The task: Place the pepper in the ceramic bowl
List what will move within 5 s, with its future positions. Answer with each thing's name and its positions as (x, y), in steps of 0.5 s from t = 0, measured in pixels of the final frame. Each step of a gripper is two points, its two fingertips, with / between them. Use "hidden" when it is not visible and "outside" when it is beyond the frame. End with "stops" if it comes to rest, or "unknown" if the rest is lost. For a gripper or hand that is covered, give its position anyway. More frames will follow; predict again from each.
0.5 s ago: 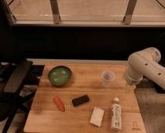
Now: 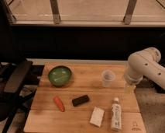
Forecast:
robot's right gripper: (126, 94)/(122, 79) (126, 94)/(122, 79) (126, 94)/(122, 79) (120, 94)/(116, 79) (107, 94)/(102, 79) (98, 93)/(93, 79) (96, 90)/(86, 78) (86, 90)/(74, 80) (79, 92)/(67, 82) (74, 95)/(62, 85) (70, 98)/(59, 88)

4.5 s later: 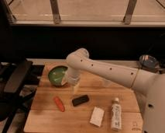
robot's right gripper: (74, 95)/(62, 85) (70, 98)/(59, 88) (67, 99)/(55, 92) (64, 99)/(49, 96) (64, 101)/(50, 98) (64, 102)/(51, 98) (65, 103)/(51, 99) (63, 104)/(49, 102) (61, 104)/(51, 102) (60, 99)/(54, 98) (59, 93)/(57, 93)

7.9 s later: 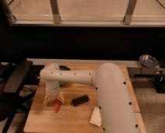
red pepper: (58, 104) (57, 104) (56, 103) (55, 102) (55, 96) (56, 89) (57, 86) (58, 82) (57, 78) (57, 73) (57, 72)
robot's right gripper: (61, 104)/(46, 106) (60, 105)/(47, 107) (58, 106)/(49, 106) (56, 103)/(51, 104) (56, 97)/(53, 97) (57, 91)/(54, 91) (58, 87)/(55, 87) (59, 85)/(57, 85) (58, 83)/(56, 83) (58, 74)/(55, 74) (61, 73)/(51, 73)

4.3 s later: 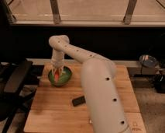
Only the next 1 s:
red pepper: (57, 76) (57, 72) (58, 71)
robot's right gripper: (58, 77)/(55, 77) (61, 72)/(54, 72) (64, 72)/(50, 72)

